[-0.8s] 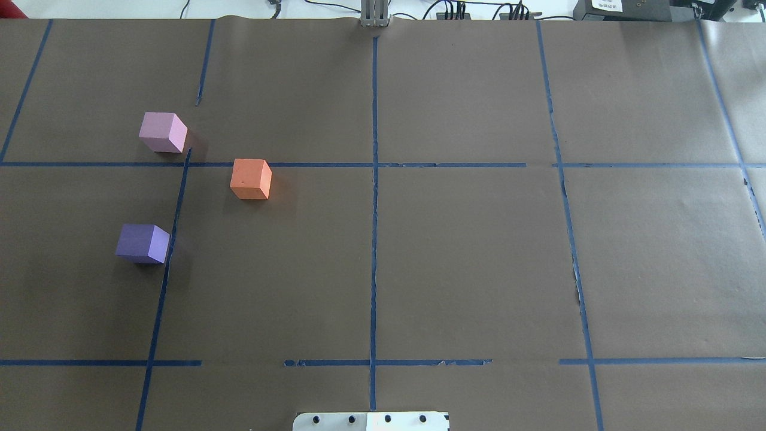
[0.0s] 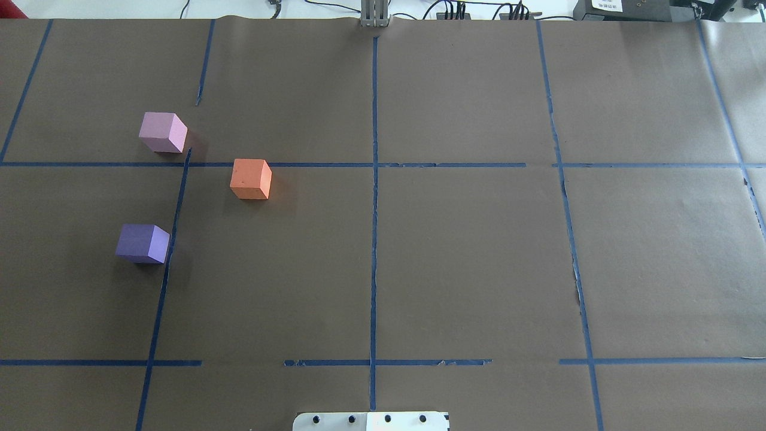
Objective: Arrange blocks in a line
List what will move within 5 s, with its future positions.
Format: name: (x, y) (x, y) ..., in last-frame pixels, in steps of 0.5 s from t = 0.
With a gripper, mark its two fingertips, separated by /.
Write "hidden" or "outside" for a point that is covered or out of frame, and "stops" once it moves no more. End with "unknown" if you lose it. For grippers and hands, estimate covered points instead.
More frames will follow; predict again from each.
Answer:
orange block: (251, 178) (251, 178) (251, 178) (251, 178) (251, 178) (239, 178) (170, 179) (141, 184) (143, 185) stops
robot's left gripper: outside outside/(40, 107) (165, 127)/(209, 129) (220, 162)/(263, 161) (231, 176)/(273, 174) (234, 180)/(260, 179) (147, 180)/(172, 180) (130, 184)/(156, 185) (110, 169)/(154, 170) outside outside

